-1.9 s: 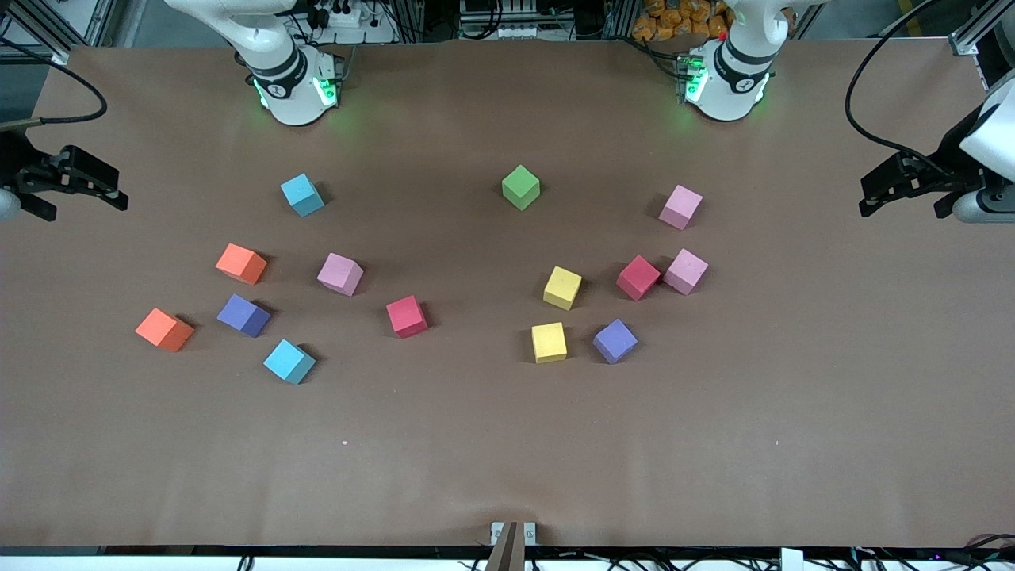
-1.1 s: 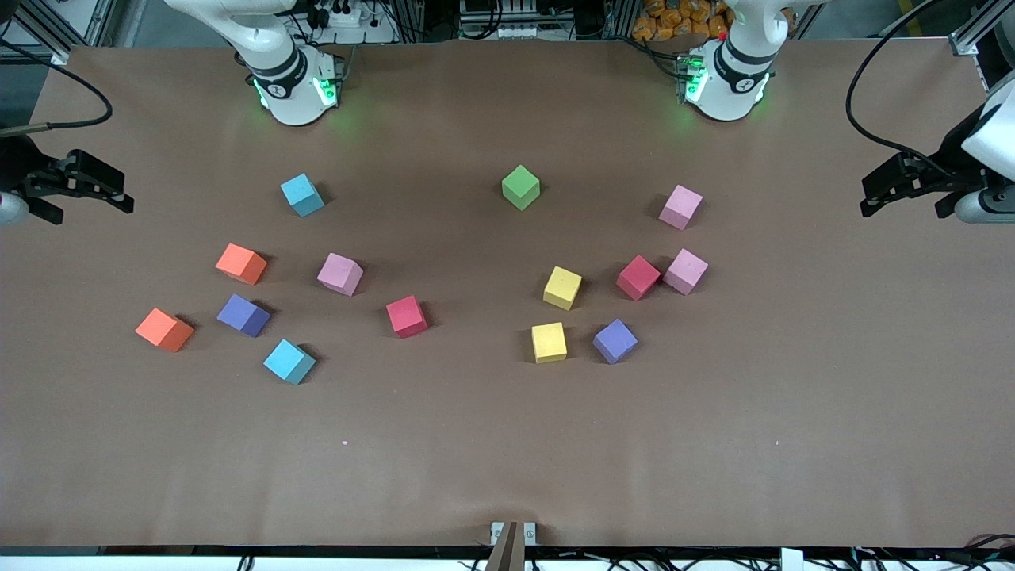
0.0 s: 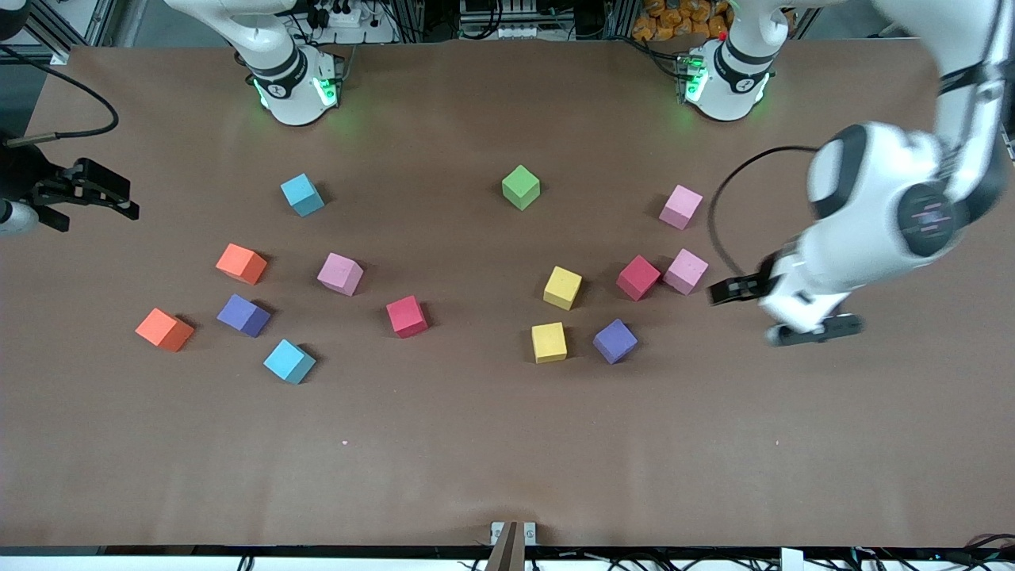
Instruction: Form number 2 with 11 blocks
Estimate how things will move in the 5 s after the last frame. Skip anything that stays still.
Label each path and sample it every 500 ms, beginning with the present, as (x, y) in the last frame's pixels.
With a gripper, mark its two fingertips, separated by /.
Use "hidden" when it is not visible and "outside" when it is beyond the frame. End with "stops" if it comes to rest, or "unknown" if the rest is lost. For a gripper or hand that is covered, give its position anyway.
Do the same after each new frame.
purple cube: (615, 341) (615, 341) (615, 341) (615, 341) (615, 341) (615, 338) (614, 331) hidden hidden hidden (491, 146)
robot's left gripper: (717, 301)/(765, 293) (639, 325)/(680, 308) (617, 349)/(651, 322) (610, 360)/(638, 330) (599, 354)/(627, 325) (603, 352)/(622, 334) (609, 343)/(629, 325) (550, 284)/(573, 270) (509, 221)/(529, 205) (488, 158)/(509, 148) (479, 143)/(502, 141)
robot's right gripper: (72, 225)/(136, 214) (74, 227)/(137, 216) (78, 230)/(141, 218) (107, 249)/(169, 235) (162, 277)/(217, 263) (204, 278)/(257, 261) (252, 279)/(301, 260) (302, 290)/(347, 272) (283, 298)/(329, 282) (278, 301)/(323, 285) (267, 313)/(313, 296)

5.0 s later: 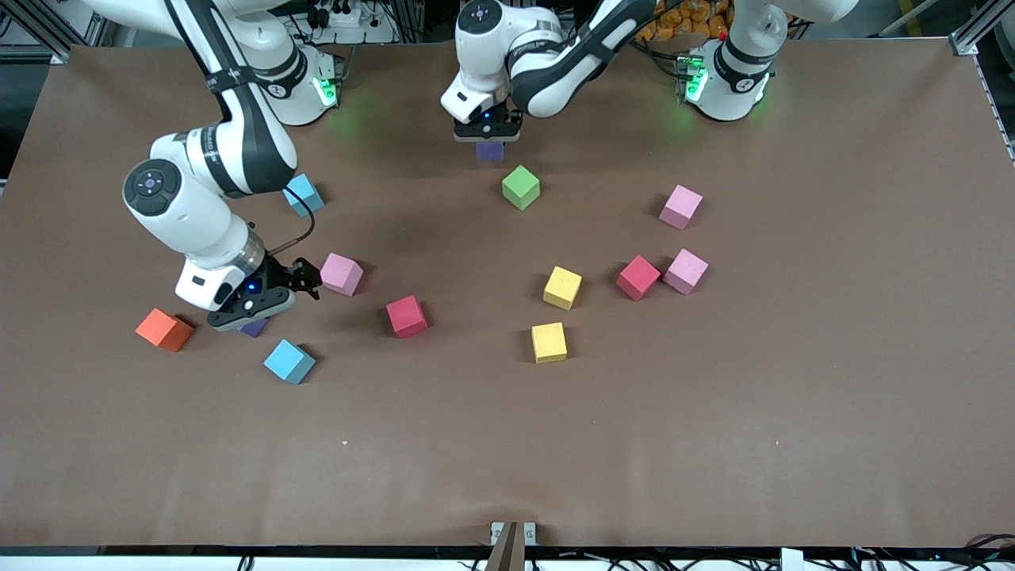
green cube: (520, 187) (520, 187) (520, 187) (520, 187) (520, 187) (520, 187) (520, 187) (521, 187) (525, 183) (524, 167) (513, 158)
robot's left gripper: (478, 143)/(501, 142) (465, 147)/(487, 150) (467, 149)/(490, 151) (460, 156)/(497, 153) (469, 168)/(507, 154) (503, 201)/(532, 177) (506, 188)/(535, 165) (509, 192)/(534, 170) (520, 193)/(531, 173) (516, 174)/(520, 154) (507, 166)/(509, 145)
robot's right gripper: (268, 313)/(314, 296) (271, 317)/(316, 299) (272, 317)/(317, 298) (289, 313)/(331, 291) (324, 326)/(366, 307) (355, 328)/(396, 311) (376, 330)/(416, 314) (387, 333)/(426, 317) stops

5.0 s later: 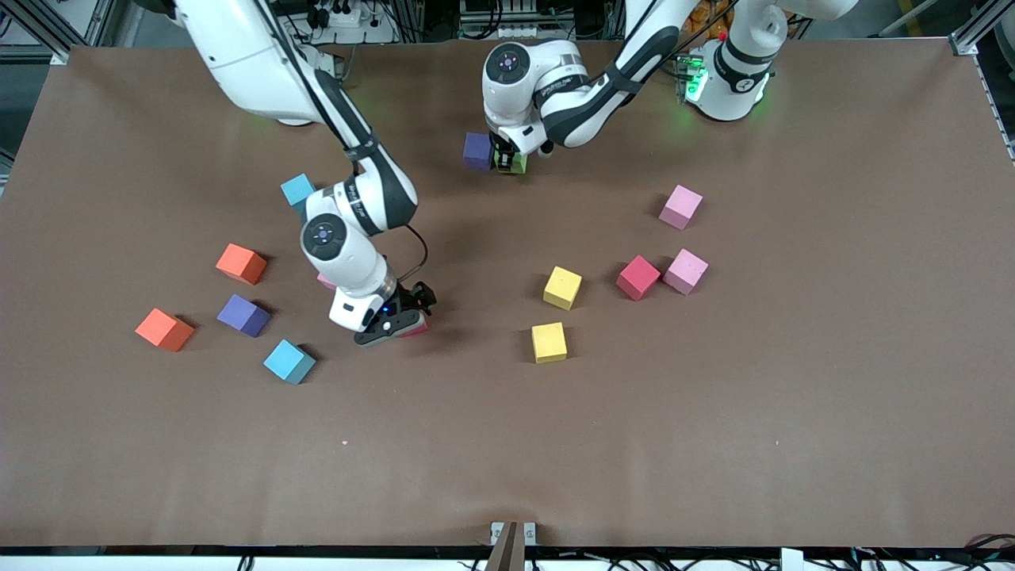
red cube: (408, 316) (408, 316) (404, 317) (400, 310) (377, 277) (376, 246) (398, 217) (425, 189) (438, 172) (439, 168) (442, 161)
robot's left gripper: (506, 165)/(508, 144) (500, 160)/(503, 139) (499, 161)/(501, 140) (498, 164)/(501, 135) (503, 167)/(507, 131) (519, 196)/(526, 159) (533, 241)/(556, 208) (540, 276)/(563, 243) (554, 291)/(569, 253) (551, 296)/(563, 258) (555, 302)/(567, 264)
robot's right gripper: (389, 329)/(427, 313) (384, 327)/(423, 312) (389, 325)/(417, 316) (388, 315)/(413, 307) (361, 281)/(385, 267) (360, 256)/(379, 237) (381, 233)/(393, 211) (421, 198)/(426, 176) (434, 185)/(436, 163) (436, 180)/(438, 159) (435, 173)/(436, 150)

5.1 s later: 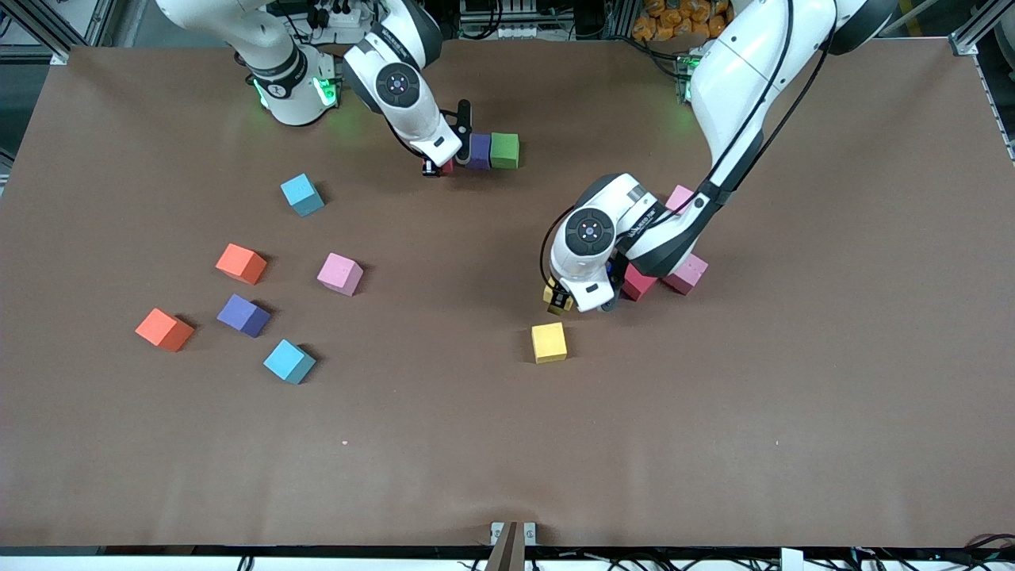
yellow cube: (561, 289) (561, 289) (561, 289) (561, 289) (561, 289) (561, 289) (561, 289) (561, 289) (561, 287) (557, 282) (524, 240)
robot's left gripper: (556, 303)/(568, 265) (557, 303)/(569, 266) (557, 304)/(570, 266) (557, 304)/(570, 266) (558, 304)/(570, 266) (558, 304)/(570, 266) (558, 304)/(570, 266) (558, 303)/(570, 266) (559, 302)/(570, 268) (556, 296)/(564, 273) (507, 235)/(526, 218)
robot's right gripper: (437, 170)/(438, 147) (445, 163)/(445, 140) (451, 157)/(451, 134) (450, 159)/(450, 135) (448, 165)/(448, 128) (438, 169)/(441, 131) (404, 199)/(416, 160) (318, 247)/(344, 209) (259, 272)/(296, 234) (216, 278)/(262, 244) (170, 267)/(227, 247)

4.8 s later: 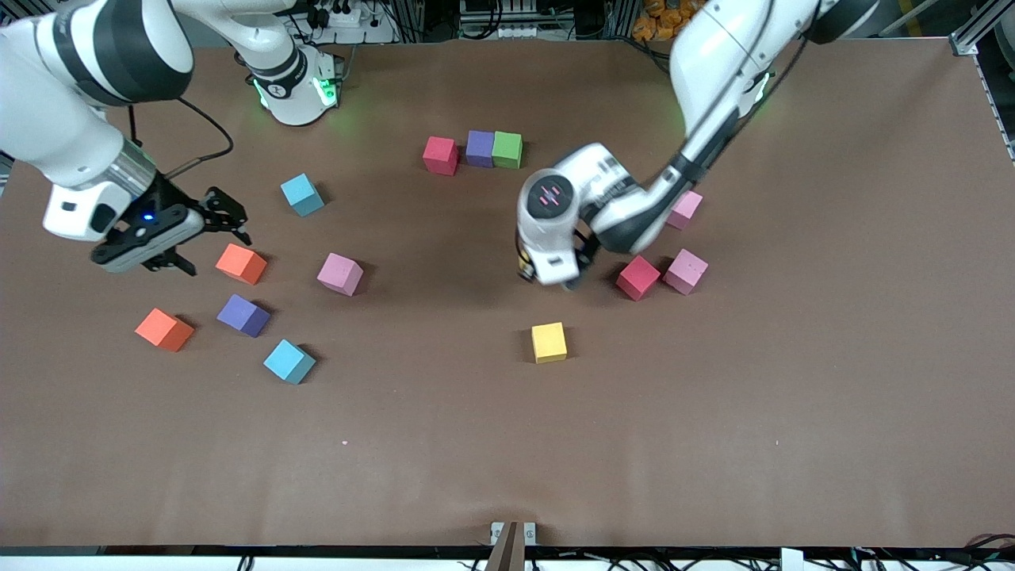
yellow cube: (536, 262) (512, 219) (503, 193) (506, 181) hidden hidden (507, 174) stops
robot's left gripper: (533, 270)/(546, 249) (493, 212)/(515, 202) (490, 193)/(513, 189) (493, 179)/(515, 176) (495, 177)/(519, 174) (486, 199)/(526, 193) (521, 259)/(562, 245) (554, 321)/(595, 310) (550, 344)/(592, 335) (540, 354)/(582, 344) (532, 350)/(572, 341)
robot's right gripper: (194, 270)/(246, 243) (161, 266)/(219, 249) (177, 303)/(230, 292) (236, 309)/(282, 297) (256, 304)/(300, 289) (265, 311)/(303, 284) (307, 292)/(336, 260) (318, 293)/(339, 258) stops

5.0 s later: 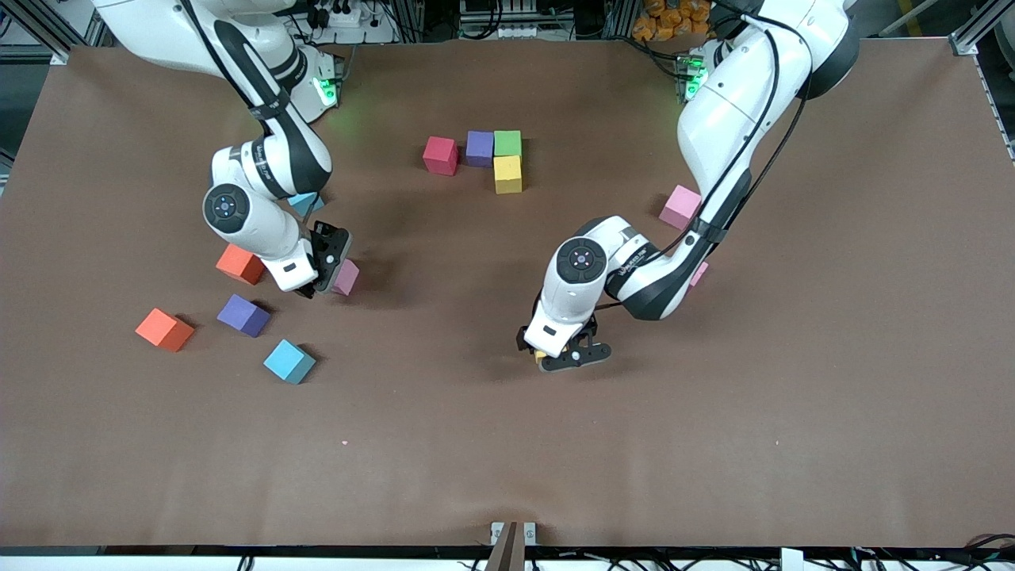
yellow cube: (549, 343) (549, 343) (558, 355) (575, 367) (576, 362) (565, 351) stops
pink cube: (338, 274) (338, 274) (349, 267) (403, 246) (474, 209) (503, 202) stops
robot's left gripper: (532, 350)/(572, 341) (531, 351)/(571, 342) (540, 357)/(564, 349) (561, 373)/(586, 363) (563, 366)/(588, 355) (552, 354)/(575, 344) stops
robot's right gripper: (321, 288)/(338, 250) (328, 291)/(344, 255) (333, 283)/(344, 258) (392, 256)/(411, 234) (460, 211)/(486, 200) (489, 202)/(516, 199) (498, 204)/(525, 202) stops

